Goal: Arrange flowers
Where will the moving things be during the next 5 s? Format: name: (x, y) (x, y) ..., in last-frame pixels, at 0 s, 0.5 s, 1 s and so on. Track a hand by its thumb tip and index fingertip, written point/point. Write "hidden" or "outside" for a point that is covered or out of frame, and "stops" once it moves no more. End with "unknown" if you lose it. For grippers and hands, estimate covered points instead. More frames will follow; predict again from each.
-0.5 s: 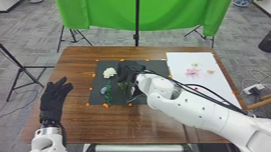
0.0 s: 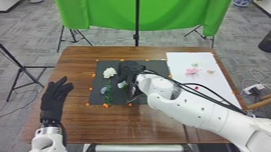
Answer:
light blue rose: (123, 84) (123, 87) (124, 89) stops
pink flower: (192, 71) hidden hidden (192, 71) hidden hidden (130, 84) (132, 82) (134, 83) (135, 86) (136, 87)
right hand: (118, 81)/(118, 75) (142, 74)/(145, 70) (165, 67)/(171, 66) (182, 72)/(189, 72) (194, 77)/(194, 73) (176, 66)/(177, 62) (144, 80)/(144, 75) (133, 84)/(133, 78) (133, 85)/(134, 79) (135, 83)/(136, 77) (173, 71)/(177, 61)

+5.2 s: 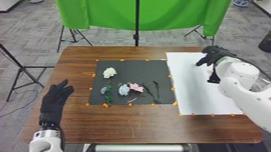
small peach flower bud: (210, 72) (191, 71) (171, 70) (154, 72) (152, 80) (152, 84) stops
small cream flower: (195, 65) hidden hidden (195, 65) (195, 65) (195, 65) hidden hidden hidden hidden (166, 92)
right hand: (197, 65)/(203, 52) (183, 67)/(187, 58) (170, 70)/(171, 64) (156, 74)/(155, 69) (154, 82)/(153, 77) (162, 80)/(161, 73) (189, 71)/(191, 62) (192, 72)/(192, 68) (181, 79)/(182, 75) (169, 85)/(172, 81) (165, 88)/(170, 83)

